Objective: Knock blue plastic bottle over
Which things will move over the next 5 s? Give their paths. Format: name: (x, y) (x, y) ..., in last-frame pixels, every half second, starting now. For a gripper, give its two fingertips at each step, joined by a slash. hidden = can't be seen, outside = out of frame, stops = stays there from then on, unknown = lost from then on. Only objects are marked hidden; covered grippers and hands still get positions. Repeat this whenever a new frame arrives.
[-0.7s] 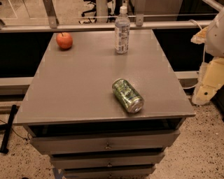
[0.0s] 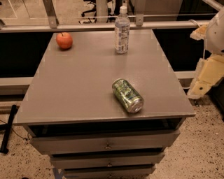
robot gripper: (190, 96)/(191, 36) (176, 71)/(185, 18) (163, 59)/(177, 12) (151, 53)/(168, 12) (139, 47)/(159, 12) (123, 47)/(145, 16) (117, 45)/(140, 17) (113, 42)/(137, 17) (111, 40)/(132, 18) (112, 37)/(124, 23) (113, 32)/(120, 22)

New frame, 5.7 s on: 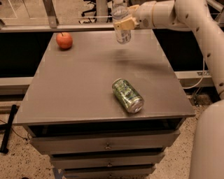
clear plastic water bottle: (121, 22) (121, 22) (120, 31) (117, 45) (114, 53) (109, 57) (101, 59) (83, 63) (72, 63) (62, 59) (53, 56)
robot gripper: (114, 26)/(120, 14) (115, 28)/(117, 13) (117, 39)/(113, 22) (119, 55)/(108, 36) (119, 63)/(102, 46) (113, 67)/(97, 50) (106, 69)/(89, 52) (116, 71)/(80, 45) (123, 72)/(85, 41) (127, 72)/(95, 38) (132, 72)/(106, 35)

